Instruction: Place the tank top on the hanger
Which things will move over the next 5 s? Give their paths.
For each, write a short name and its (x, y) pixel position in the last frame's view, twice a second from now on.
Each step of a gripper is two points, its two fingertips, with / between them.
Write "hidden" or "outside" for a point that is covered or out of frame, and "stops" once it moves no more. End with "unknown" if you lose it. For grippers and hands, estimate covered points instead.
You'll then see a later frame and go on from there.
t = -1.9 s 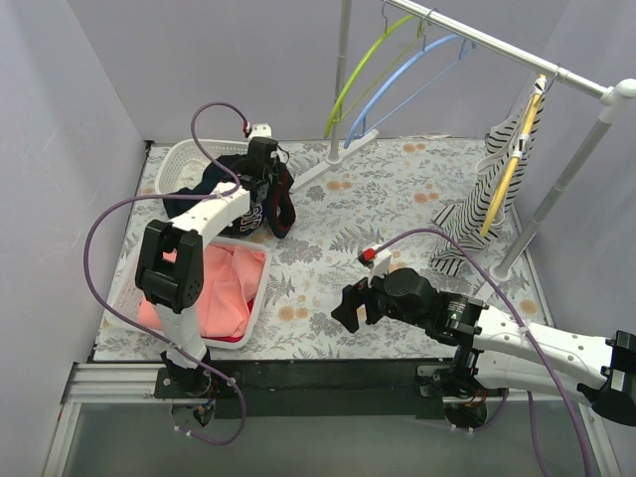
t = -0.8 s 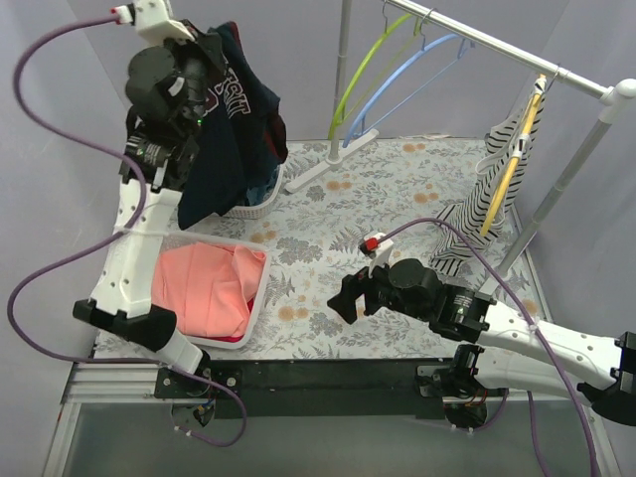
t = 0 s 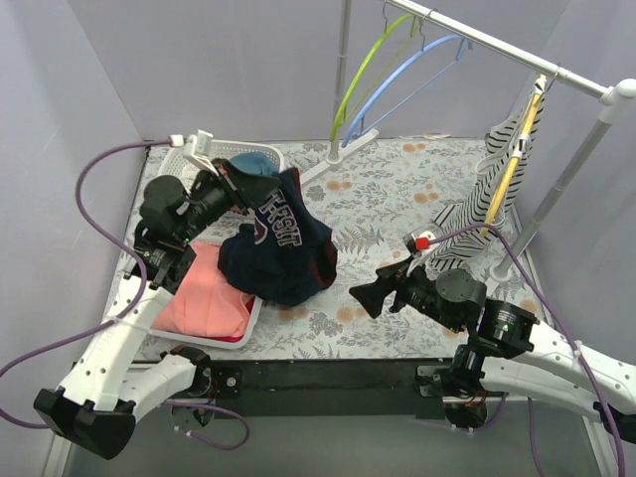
navy tank top with maroon trim: (281, 246) (312, 227) (330, 204) (328, 260) (329, 269) (333, 272) (332, 272) (332, 272) (329, 271) (323, 259) (320, 230)
yellow hanger: (514, 157) (514, 157) (514, 157) (514, 157) (514, 157) (514, 157) (514, 157) (514, 157) (514, 157) (514, 157) (526, 153)
robot's left gripper: (278, 178)/(279, 178) (333, 135)/(334, 136) (333, 73)/(335, 74) (328, 203)/(329, 203) (305, 318)/(309, 318) (302, 267)/(316, 268) (308, 256)/(320, 257) (313, 254)/(323, 255) (321, 249)/(323, 250) (304, 218)/(306, 219) (279, 183)/(282, 183)
robot's right gripper: (350, 288)/(375, 271) (370, 280)/(396, 268) (379, 272)/(406, 261) (382, 275)/(409, 266) (376, 299)/(402, 298) (374, 281)/(396, 284) (366, 271)/(387, 273) (366, 267)/(386, 270) (365, 261)/(374, 262) (365, 255)/(365, 255) (380, 219)/(380, 219)

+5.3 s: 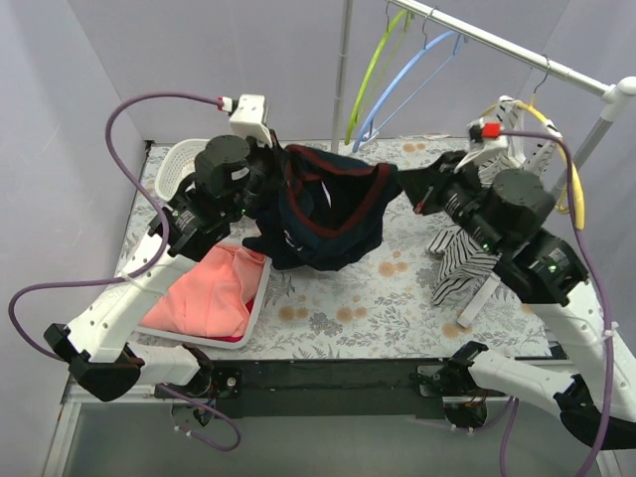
navy tank top with maroon trim: (321, 209) (339, 186) (355, 184) (365, 209) (366, 249) (365, 256) (365, 258) (361, 245) (349, 206) (342, 246) (342, 258)
yellow hanger: (539, 149) (509, 139) (495, 134) (503, 142) (513, 153) (509, 152) (505, 149) (504, 149) (500, 147) (502, 134) (493, 134)
black and white striped top: (493, 211) (478, 205) (470, 198) (470, 199) (471, 199) (470, 199) (472, 199) (470, 200) (466, 203) (486, 178) (491, 173)
robot's left gripper: (286, 152)/(289, 152) (282, 94)/(285, 94) (309, 109)/(312, 109) (301, 166)/(309, 166) (308, 224)/(321, 226) (302, 237)/(320, 236) (307, 248)/(324, 246) (325, 249)/(327, 248) (293, 113)/(295, 113) (275, 178)/(278, 177) (299, 260)/(301, 260)
robot's right gripper: (398, 171)/(398, 171) (443, 103)/(443, 103) (446, 93)/(446, 93) (471, 85)/(471, 85) (389, 126)/(389, 126) (380, 159)/(380, 159) (379, 170)/(379, 170) (382, 171)/(382, 171) (400, 123)/(400, 123) (387, 198)/(387, 198) (380, 269)/(380, 269)

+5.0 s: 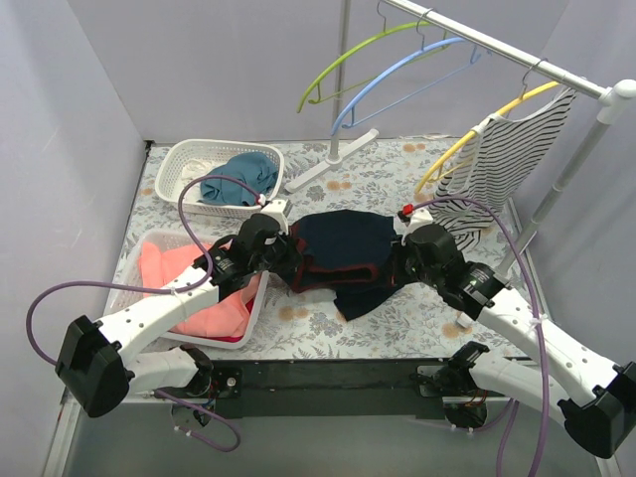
blue hanger: (407, 79) (404, 79) (408, 78) (407, 78) (411, 78) (409, 79) (409, 74) (408, 71) (406, 72) (399, 79) (386, 94)
green hanger: (373, 61) (375, 62) (378, 60) (380, 61) (381, 60) (380, 60) (380, 58) (377, 59) (375, 63) (376, 70) (377, 74)
robot's left gripper: (300, 258)/(302, 258) (294, 237)/(310, 240) (313, 105)/(342, 118) (343, 110)/(363, 122) (359, 100)/(370, 108) (377, 99)/(381, 102) (382, 88)/(386, 91) (378, 92)/(383, 95) (377, 93)/(381, 96) (368, 91)/(372, 94) (341, 129)/(345, 132)
robot's right gripper: (382, 266)/(382, 266) (372, 291)/(387, 286) (367, 308)/(385, 300) (366, 309)/(383, 301) (367, 310)/(384, 302) (368, 313)/(385, 306) (369, 313)/(386, 306) (370, 312)/(387, 305) (371, 311)/(388, 304) (372, 311)/(390, 304) (377, 307)/(396, 301)

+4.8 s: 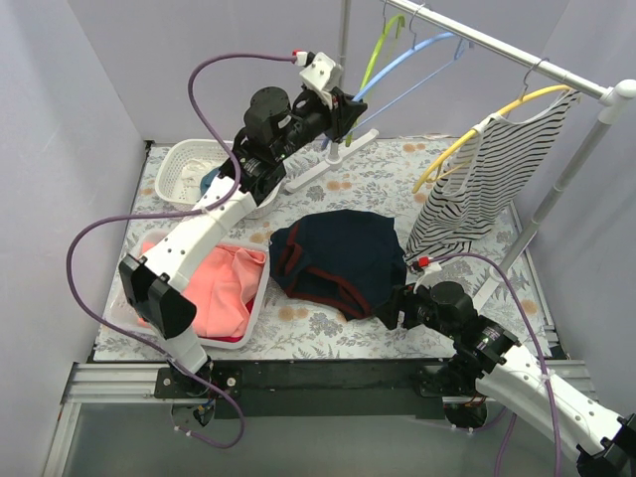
blue hanger: (396, 81) (364, 126) (332, 185) (301, 244) (281, 268) (269, 272) (274, 278) (285, 283) (292, 282) (302, 274) (302, 278)
robot's left gripper: (363, 101)/(367, 104) (320, 140)/(324, 144) (288, 208)/(292, 213) (257, 266)/(260, 270) (242, 288)/(245, 291) (238, 284)/(242, 287) (237, 282)/(241, 286) (250, 293)/(253, 297) (261, 290)/(264, 294) (266, 284)/(269, 288) (277, 280)/(279, 285)
robot's right gripper: (373, 310)/(392, 303) (379, 301)/(399, 296) (381, 299)/(400, 297) (370, 310)/(386, 306) (361, 311)/(376, 307) (361, 304)/(370, 301) (366, 308)/(371, 306) (380, 293)/(380, 293) (377, 284)/(377, 284) (382, 281)/(382, 281) (389, 277)/(389, 277)

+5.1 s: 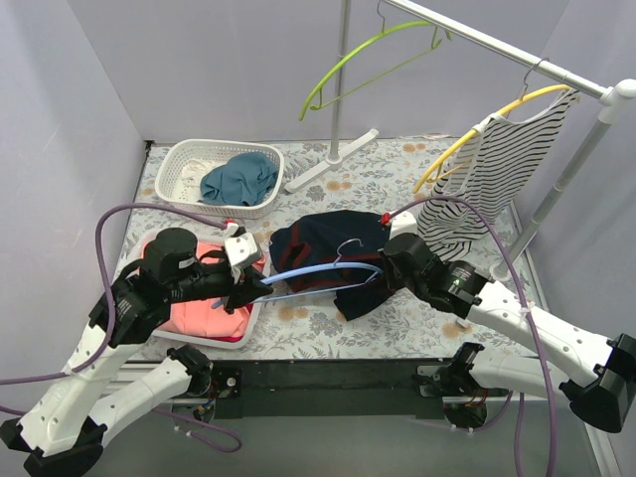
blue hanger: (302, 279) (319, 275) (337, 272) (349, 265) (356, 268) (359, 271) (364, 279) (369, 284) (370, 286) (372, 285) (376, 281)
robot's left gripper: (273, 285)/(275, 290) (285, 280)/(287, 285) (303, 279)/(305, 283) (310, 277)/(312, 281) (315, 279)/(317, 283) (320, 279)/(322, 282) (310, 259)/(326, 272) (296, 271)/(305, 271) (298, 294)/(308, 294) (302, 292)/(304, 292) (301, 283)/(303, 284)
robot's right gripper: (389, 267)/(389, 267) (376, 258)/(376, 258) (371, 261)/(371, 261) (370, 263)/(385, 254) (359, 248)/(373, 242) (368, 244)/(368, 244) (370, 254)/(370, 254) (372, 259)/(372, 259) (374, 260)/(374, 260) (377, 258)/(377, 258) (387, 252)/(387, 252)

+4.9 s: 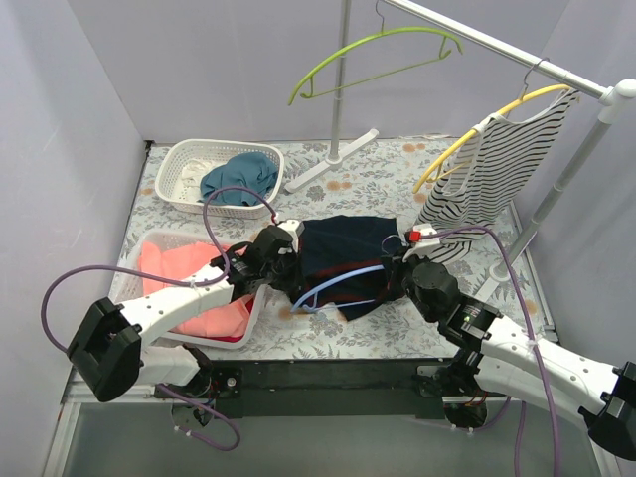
navy tank top with maroon trim: (345, 263) (347, 263) (347, 263) (348, 263) (344, 264) (340, 267) (335, 267) (332, 252) (320, 225) (320, 273) (322, 274)
blue hanger: (376, 281) (379, 274) (380, 273) (377, 267) (362, 260) (344, 253) (323, 239) (319, 199) (320, 153) (318, 221) (321, 224)
robot's left gripper: (303, 283)/(304, 284) (296, 288)/(298, 288) (294, 286)/(296, 286) (303, 281)/(304, 281) (317, 246)/(319, 247) (299, 239)/(305, 241) (270, 208)/(290, 219) (249, 149)/(275, 170) (207, 136)/(234, 165) (235, 198)/(252, 221) (264, 238)/(277, 254)
robot's right gripper: (384, 256)/(384, 256) (391, 249)/(391, 249) (396, 247)/(396, 247) (394, 243)/(394, 243) (375, 232)/(375, 232) (351, 229)/(351, 229) (324, 207)/(324, 207) (317, 141)/(317, 141) (327, 106)/(327, 106) (314, 191)/(314, 191) (318, 192)/(318, 192)

